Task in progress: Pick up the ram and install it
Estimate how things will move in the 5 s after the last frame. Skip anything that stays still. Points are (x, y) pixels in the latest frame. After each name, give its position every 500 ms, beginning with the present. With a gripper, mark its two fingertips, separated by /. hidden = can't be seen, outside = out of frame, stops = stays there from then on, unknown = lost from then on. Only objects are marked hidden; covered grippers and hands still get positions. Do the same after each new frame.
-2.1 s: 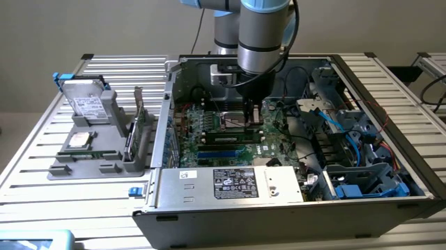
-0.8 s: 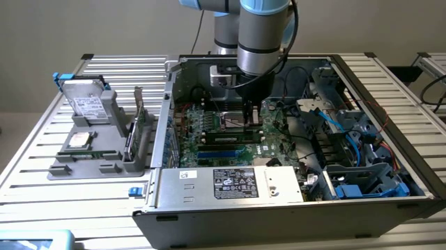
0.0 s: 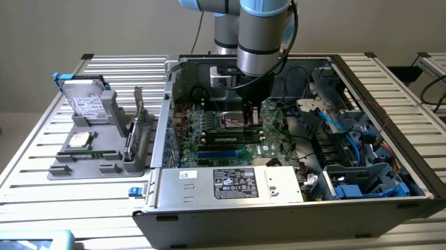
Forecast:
gripper: (247, 136)/(247, 136) (246, 134)/(246, 135) (241, 134)/(241, 134) (234, 134)/(234, 134) (231, 134)/(231, 134) (229, 134)/(229, 134) (229, 135)/(229, 135) (229, 136)/(229, 136) (229, 136)/(229, 136) (229, 136)/(229, 136) (231, 133)/(231, 133)

